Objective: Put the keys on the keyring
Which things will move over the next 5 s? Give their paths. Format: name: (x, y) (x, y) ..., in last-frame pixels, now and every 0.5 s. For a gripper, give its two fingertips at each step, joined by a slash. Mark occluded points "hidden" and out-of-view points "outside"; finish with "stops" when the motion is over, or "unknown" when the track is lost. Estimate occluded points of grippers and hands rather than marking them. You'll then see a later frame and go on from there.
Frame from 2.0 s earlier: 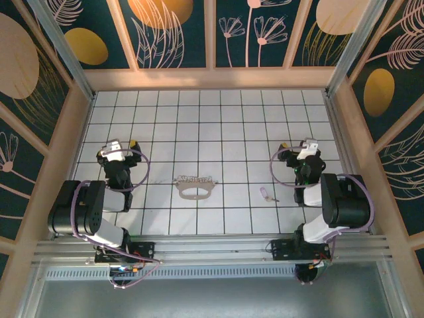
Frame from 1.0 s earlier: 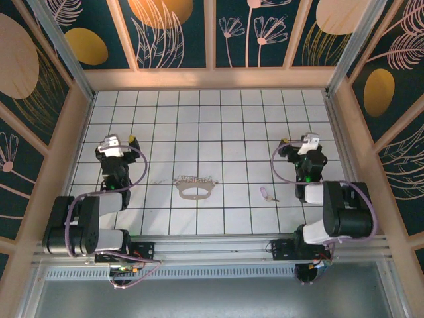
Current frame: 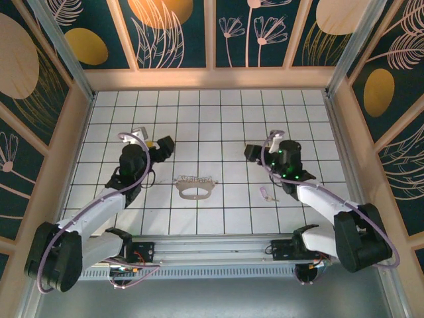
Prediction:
robot's left gripper: (152, 142)/(169, 137) (173, 159)/(188, 154) (187, 176)/(202, 172) (192, 180)/(207, 177) (193, 183)/(207, 179) (193, 182)/(209, 179) (189, 172)/(205, 168) (193, 159)/(209, 157) (184, 156)/(201, 154) (181, 160)/(198, 157) (181, 160)/(197, 158)
robot's right gripper: (248, 146)/(263, 147) (231, 168)/(242, 166) (222, 183)/(238, 180) (223, 181)/(241, 177) (221, 181)/(235, 178) (220, 185)/(231, 182) (217, 187)/(227, 184) (211, 187)/(221, 184) (202, 186)/(212, 182) (200, 182)/(210, 178) (204, 175)/(213, 171)

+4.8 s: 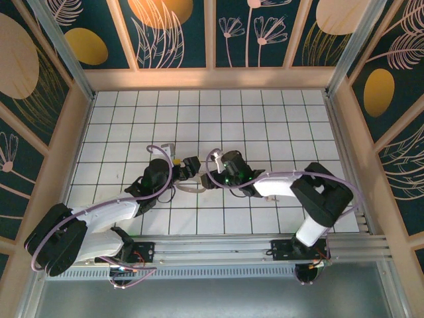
metal keyring holder with rings: (191, 180) (191, 180) (190, 181) (187, 182) (187, 184) (187, 184) (186, 184) (191, 191) (195, 197) (195, 197) (198, 190)
robot's left gripper: (181, 160)/(197, 158) (181, 161)/(198, 158) (181, 161)/(198, 159) (181, 161)/(198, 159) (176, 161)/(194, 159) (174, 161)/(193, 158) (173, 160)/(193, 158) (173, 160)/(193, 157) (173, 160)/(193, 157) (174, 161)/(193, 158) (163, 152)/(182, 147)
robot's right gripper: (203, 178)/(212, 174) (207, 181)/(217, 177) (205, 182)/(214, 179) (199, 182)/(207, 178) (208, 190)/(216, 186) (206, 193)/(214, 187) (204, 186)/(207, 184) (205, 178)/(206, 177) (210, 171)/(216, 170) (204, 186)/(210, 184) (191, 200)/(197, 197)

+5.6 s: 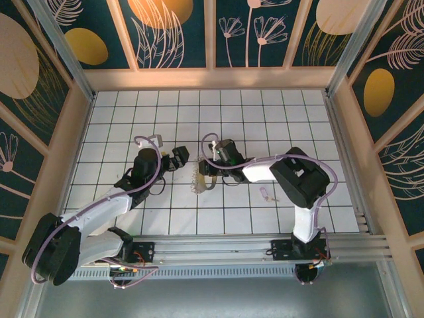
metal keyring holder with rings: (204, 175) (204, 174) (202, 174) (191, 174) (191, 174) (191, 174) (193, 181) (194, 183) stops
robot's left gripper: (166, 153)/(185, 148) (168, 154)/(187, 149) (166, 137)/(186, 132) (164, 127)/(183, 121) (179, 139)/(197, 134) (200, 145)/(218, 142) (207, 158)/(225, 155) (209, 153)/(227, 151) (188, 169)/(206, 165) (180, 179)/(197, 174) (178, 186)/(195, 180)
robot's right gripper: (200, 167)/(205, 167) (205, 163)/(212, 162) (206, 181)/(216, 180) (188, 185)/(198, 182) (221, 157)/(241, 158) (239, 154)/(257, 158) (239, 157)/(256, 160) (240, 164)/(252, 167) (221, 177)/(229, 177) (213, 175)/(220, 175) (212, 176)/(217, 177)

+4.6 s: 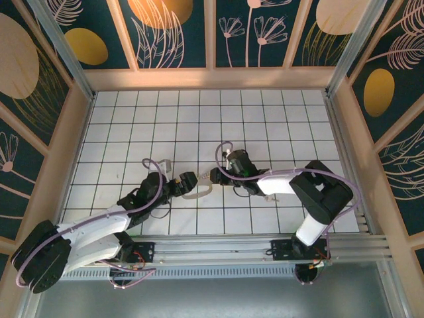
metal keyring holder with rings: (195, 185) (195, 185) (197, 185) (199, 183) (200, 180) stops
robot's left gripper: (179, 181)/(195, 175) (178, 187)/(195, 181) (179, 185)/(197, 180) (188, 171)/(207, 167) (195, 154)/(214, 151) (199, 144)/(217, 143) (188, 148)/(206, 147) (185, 151)/(203, 150) stops
robot's right gripper: (212, 175)/(218, 175) (212, 176)/(216, 176) (214, 176)/(215, 176) (222, 181)/(222, 181) (215, 182)/(224, 183) (217, 189)/(229, 187) (210, 195)/(221, 193) (206, 189)/(216, 187) (207, 189)/(216, 186) (211, 194)/(218, 190) (213, 190)/(217, 187)

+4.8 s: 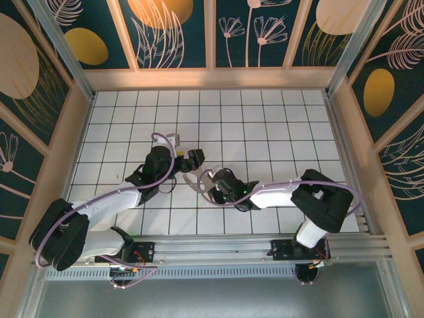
metal keyring holder with rings: (199, 178) (199, 178) (206, 174) (215, 171) (224, 175) (217, 174) (213, 172) (216, 171) (219, 170) stops
robot's left gripper: (184, 153)/(202, 151) (184, 152)/(202, 150) (184, 152)/(202, 151) (184, 150)/(202, 149) (196, 148)/(205, 150) (207, 152)/(211, 157) (212, 157)/(215, 162) (216, 155)/(219, 159) (220, 156)/(220, 156) stops
robot's right gripper: (212, 192)/(218, 188) (215, 189)/(215, 188) (213, 184)/(213, 184) (223, 161)/(223, 161) (225, 159)/(225, 159) (220, 161)/(220, 161) (219, 160)/(219, 160) (219, 161)/(219, 161) (220, 160)/(220, 160) (220, 159)/(222, 155) (229, 159)/(232, 153)

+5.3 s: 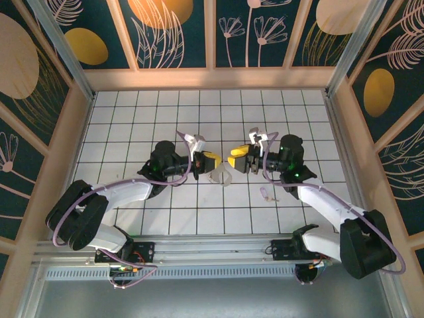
metal keyring holder with rings: (220, 174) (222, 174) (223, 173) (224, 169) (227, 164) (230, 157) (222, 156) (219, 158) stops
robot's left gripper: (221, 159)/(221, 159) (222, 160)/(222, 160) (222, 160)/(222, 160) (223, 158)/(223, 159) (205, 137)/(215, 145) (206, 138)/(214, 147) (210, 138)/(214, 144) (211, 138)/(214, 143) (209, 135)/(213, 142) (208, 136)/(212, 144) (212, 137)/(214, 143)
robot's right gripper: (229, 158)/(232, 152) (227, 161)/(229, 157) (225, 162)/(225, 161) (226, 162)/(226, 162) (234, 150)/(234, 150) (238, 144)/(238, 144) (231, 142)/(231, 142) (221, 143)/(221, 143) stops

